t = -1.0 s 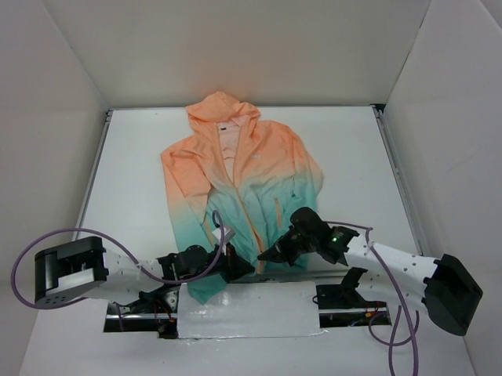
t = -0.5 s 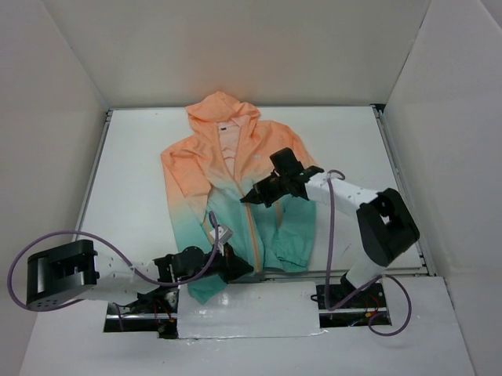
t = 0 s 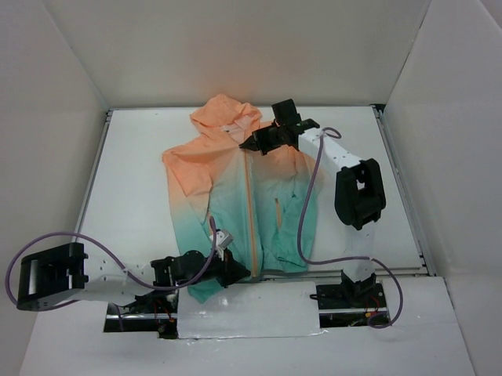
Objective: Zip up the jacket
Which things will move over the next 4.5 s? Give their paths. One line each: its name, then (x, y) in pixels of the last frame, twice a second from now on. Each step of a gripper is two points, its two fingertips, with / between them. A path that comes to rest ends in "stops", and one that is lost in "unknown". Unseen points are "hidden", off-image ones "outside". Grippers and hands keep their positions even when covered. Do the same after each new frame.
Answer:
orange and teal hooded jacket: (240, 194) (247, 195) (255, 196) (258, 195) stops
robot's left gripper: (249, 271)/(250, 272) (252, 275)/(253, 276) (250, 283)/(251, 285) (249, 279)/(250, 280) (248, 274)/(249, 275) (225, 247)/(249, 255) (203, 196)/(227, 188) (121, 165)/(143, 144) (81, 188)/(108, 164) (77, 213)/(105, 190)
robot's right gripper: (241, 146)/(241, 146) (250, 114)/(250, 114) (263, 83)/(263, 83) (271, 76)/(271, 76) (272, 74)/(272, 74) (265, 83)/(269, 103) (279, 105)/(292, 122) (316, 143)/(340, 153) (373, 194)/(400, 204) (377, 204)/(405, 215)

